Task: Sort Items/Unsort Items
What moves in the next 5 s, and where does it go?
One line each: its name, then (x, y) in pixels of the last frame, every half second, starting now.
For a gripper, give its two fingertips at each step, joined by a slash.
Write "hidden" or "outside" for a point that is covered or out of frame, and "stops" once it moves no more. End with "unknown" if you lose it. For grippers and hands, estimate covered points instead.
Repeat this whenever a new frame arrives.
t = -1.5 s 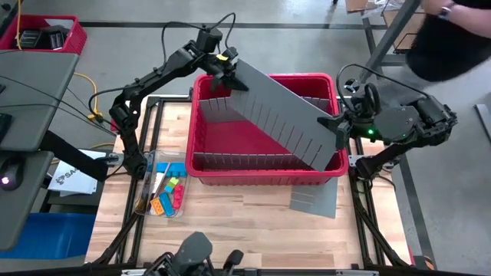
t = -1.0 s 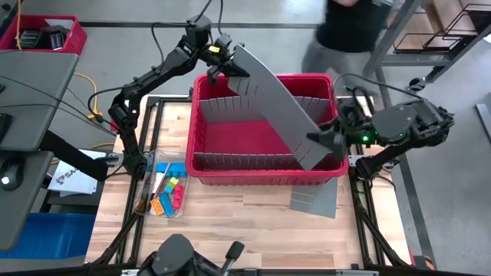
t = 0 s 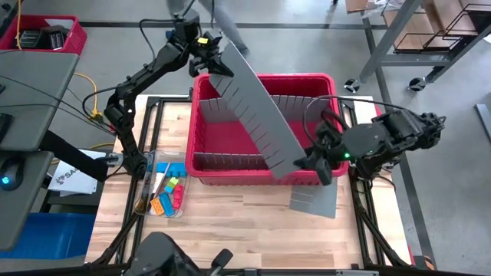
long gray slotted divider: (259, 110) (256, 105) (252, 100) (249, 95) (245, 88) (241, 82) (239, 52) (230, 16) (224, 7) (231, 9) (231, 11)
robot's left gripper: (233, 75)/(233, 75) (230, 72)/(230, 72) (217, 70)/(217, 70) (210, 69)/(210, 69) (208, 71)/(208, 71) (192, 66)/(192, 66) (169, 36)/(169, 36) (158, 3)/(158, 3) outside (167, 1)/(167, 1) (169, 1)/(169, 1)
robot's right gripper: (294, 165)/(296, 158) (302, 147)/(306, 141) (315, 125)/(320, 119) (326, 116)/(331, 110) (332, 111)/(337, 106) (338, 103)/(338, 102) (281, 144)/(281, 144) (234, 139)/(234, 139) (230, 169)/(230, 169) (308, 221)/(308, 221) (311, 198)/(311, 198)

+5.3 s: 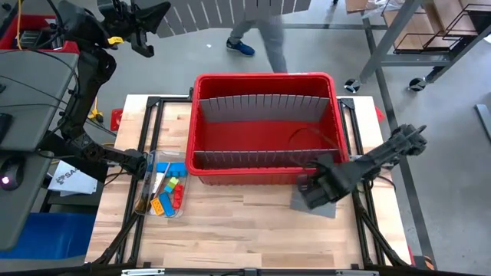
long gray slotted divider: (230, 11) (232, 12) (231, 10) (231, 11) (231, 12) (232, 12) (232, 12) (233, 13) (234, 14) (237, 15) (239, 16)
large red bin with dividers: (267, 128) (265, 127) (265, 129) (263, 136) (261, 143) (260, 153) (263, 161) (263, 162) (260, 155) (257, 149) (259, 150)
short gray slotted divider: (315, 193) (315, 193) (315, 193) (316, 195) (318, 196) (322, 201) (327, 208) (327, 208) (325, 202) stops
robot's left gripper: (169, 2)/(169, 2) (170, 3)/(170, 3) (167, 1)/(167, 1) outside (171, 2)/(171, 2) (173, 4)/(173, 4) (173, 4)/(174, 4) (175, 4)/(175, 5) (177, 8)/(177, 8) (181, 9)/(181, 9) (183, 9)/(183, 9)
robot's right gripper: (315, 174)/(315, 174) (306, 176)/(306, 176) (242, 146)/(242, 146) (197, 151)/(197, 151) (200, 170)/(200, 170) (228, 211)/(228, 211) (251, 197)/(251, 197) (317, 254)/(317, 254) (331, 204)/(331, 204) (327, 165)/(327, 165) (279, 180)/(279, 180)

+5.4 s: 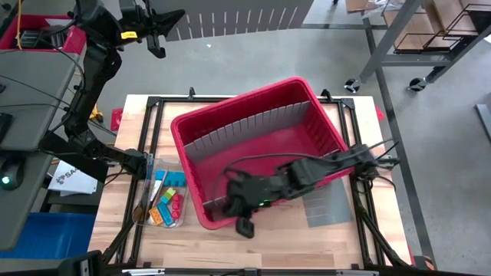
large red bin with dividers: (259, 152) (257, 152) (256, 152) (256, 151) (256, 150) (259, 150) (260, 173) (262, 187) (263, 205) stops
robot's left gripper: (184, 10)/(184, 10) (187, 16)/(187, 16) stops
robot's right gripper: (223, 211)/(223, 209) (215, 237)/(212, 217) (220, 228)/(218, 209) (225, 227)/(224, 211) (230, 217)/(229, 211) (240, 207)/(241, 200) (259, 243)/(258, 236) (279, 259)/(278, 251) outside outside outside/(298, 271)

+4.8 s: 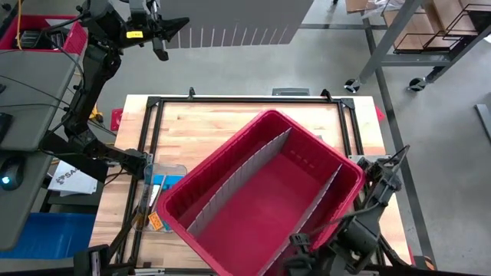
large red bin with dividers: (261, 203) (263, 201) (263, 201) (264, 202) (264, 202) (263, 202) (265, 193) (270, 191) stops
clear box of toy bricks: (160, 198) (161, 203) (162, 203) (162, 203) (162, 203) (161, 202) (170, 205) (181, 212) stops
robot's right gripper: outside outside/(309, 274) (300, 251)/(304, 234) (276, 145)/(277, 145) (263, 120)/(263, 120) (263, 114)/(263, 114) (255, 107)/(255, 107) (313, 183)/(313, 183) (319, 198)/(319, 198) (371, 240)/(371, 240) (347, 210)/(347, 210)

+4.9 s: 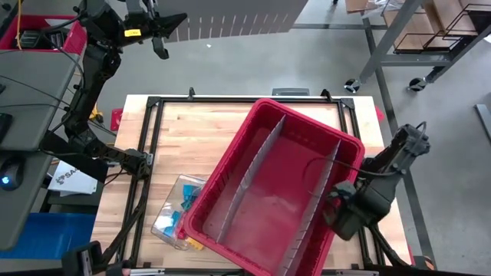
long gray slotted divider: (234, 18) (233, 16) (232, 14) (232, 14) (228, 50) (227, 78) (237, 74) (240, 82) (238, 81) (236, 79) (235, 78)
large red bin with dividers: (273, 191) (259, 185) (251, 179) (248, 169) stops
clear box of toy bricks: (181, 213) (178, 214) (175, 216) (173, 222) stops
short gray slotted divider: (324, 199) (315, 190) (305, 176) (302, 172) stops
robot's left gripper: (186, 13)/(186, 13) (185, 12)/(185, 12) (184, 9)/(184, 9) (184, 8)/(184, 8) (180, 30)/(180, 30) (182, 74)/(182, 74) (191, 69)/(191, 69) (190, 75)/(190, 75) (191, 79)/(191, 79) (185, 73)/(185, 73) (186, 73)/(186, 73)
robot's right gripper: (347, 216)/(347, 216) (336, 180)/(336, 180) (325, 135)/(325, 135) (301, 108)/(301, 108) (321, 94)/(321, 94) (317, 100)/(317, 100) (313, 94)/(317, 90) (312, 88)/(312, 78) (309, 87)/(308, 77) (325, 86)/(323, 78) (298, 97)/(296, 87)

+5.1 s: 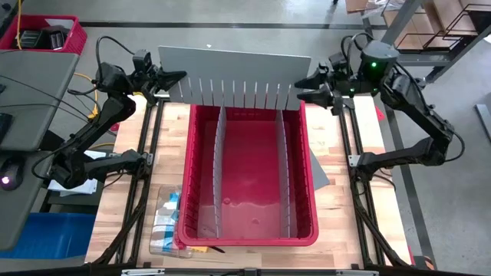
long gray slotted divider: (235, 77) (236, 82) (236, 84) (247, 91) (257, 99) (268, 107) (264, 86) (263, 75) stops
robot's left gripper: (186, 73)/(186, 73) (188, 74)/(188, 74) (188, 76)/(188, 76) (188, 75)/(188, 75) (193, 74)/(192, 74) (193, 71)/(190, 75) (185, 83)/(183, 87) (192, 81)/(191, 86) (194, 76)/(193, 82) (196, 85)/(193, 91) (193, 83)/(190, 88)
robot's right gripper: (297, 97)/(294, 87) (305, 96)/(302, 88) (310, 84)/(311, 75) (298, 82)/(298, 76) (294, 82)/(294, 82) (297, 81)/(297, 81) (304, 61)/(304, 61) (309, 55)/(309, 55) (313, 54)/(313, 54) stops

